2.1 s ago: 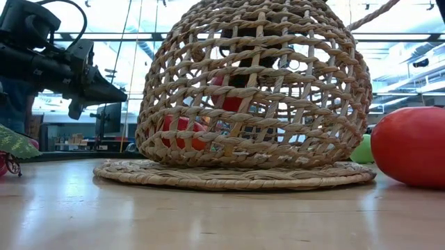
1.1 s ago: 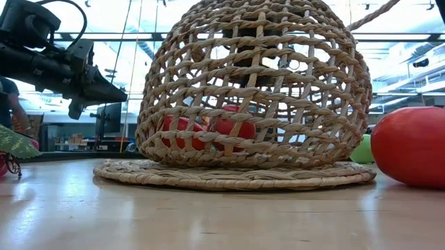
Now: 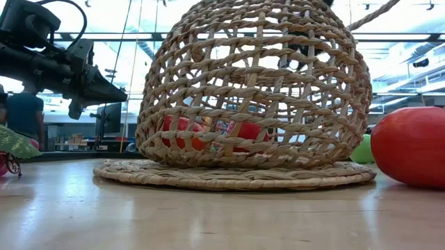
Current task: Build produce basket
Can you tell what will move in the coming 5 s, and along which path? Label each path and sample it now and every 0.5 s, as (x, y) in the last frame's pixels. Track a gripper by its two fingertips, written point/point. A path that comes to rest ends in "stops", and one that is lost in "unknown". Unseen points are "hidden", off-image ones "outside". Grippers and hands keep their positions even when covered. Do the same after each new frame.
robot's right gripper: (287, 68)/(298, 77) (293, 126)/(313, 131) (285, 144)/(304, 147) (283, 154)/(302, 155) (278, 149)/(297, 156) (280, 154)/(299, 158) (289, 162)/(308, 163) (295, 162)/(308, 162) (294, 150)/(304, 151) (272, 93)/(281, 99) (266, 28)/(272, 38)

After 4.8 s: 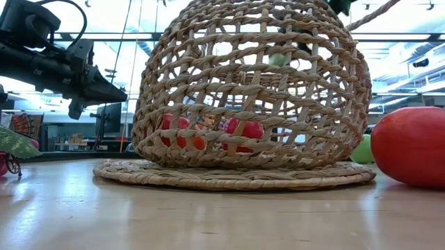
green pear: (282, 61) hidden hidden hidden hidden hidden (268, 47) (280, 73) (296, 105) (311, 137) (314, 144)
robot's right gripper: (267, 54)/(275, 62) outside/(274, 2) outside outside outside outside (239, 31)/(243, 42) (257, 73)/(260, 81) (259, 72)/(262, 84) (259, 27)/(267, 47) (298, 53)/(309, 63)

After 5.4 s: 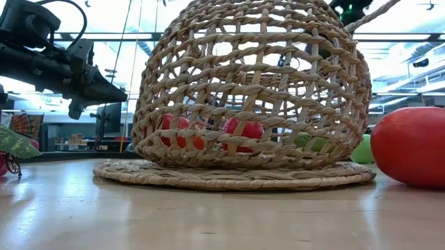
robot's right gripper: (318, 93)/(333, 99) (338, 126)/(356, 124) (339, 140)/(358, 134) (275, 127)/(292, 134) (260, 138)/(272, 144) (267, 150)/(277, 154) (272, 153)/(279, 155) (265, 126)/(270, 133) (253, 46)/(255, 64) outside/(248, 11) outside

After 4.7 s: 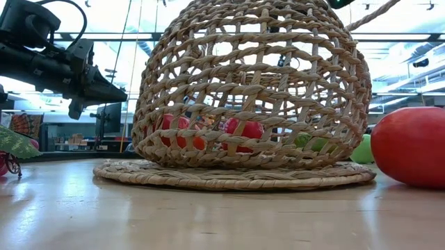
green pear: (314, 144) (313, 144) (312, 144) (311, 144) (311, 144) (311, 144) (311, 144) (314, 144) (318, 145) (321, 146) (323, 147)
red-orange apple: hidden hidden hidden hidden hidden (242, 71) (230, 72) (231, 68) (247, 88) (265, 114) (280, 134)
woven basket: (252, 82) (252, 82) (252, 82) (252, 82) (252, 82) (252, 82) (254, 81) (256, 80) (262, 80) (268, 81) (273, 81)
large red mango: (419, 147) (419, 147) (419, 147) (419, 147) (419, 147) (419, 147) (419, 147) (419, 147) (424, 146) (429, 146) (434, 146)
red-orange mango: (180, 133) (180, 133) (180, 133) (180, 133) (180, 133) (180, 133) (180, 133) (181, 132) (185, 131) (189, 130) (192, 130)
robot's right gripper: outside/(243, 5) outside outside outside/(287, 10) (272, 14)/(273, 35) (239, 66)/(247, 80) (234, 75)/(234, 86) (238, 67)/(232, 83) (247, 70)/(238, 89) (243, 48)/(243, 62) (248, 47)/(253, 56)

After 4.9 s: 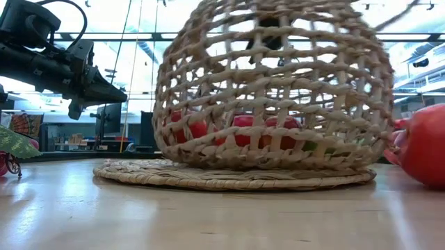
robot's right gripper: (247, 55)/(251, 63) (280, 25)/(285, 37) (321, 49)/(329, 59) outside outside outside outside outside outside outside outside

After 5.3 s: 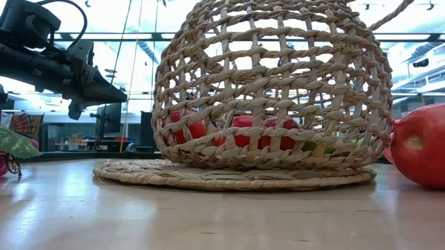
orange fruit: hidden hidden hidden hidden hidden hidden hidden hidden (266, 59) (263, 81) (264, 89)
robot's right gripper: outside outside outside outside outside outside outside (262, 13)/(260, 21) (269, 73)/(264, 76) (267, 86)/(262, 90) (271, 77)/(266, 85)

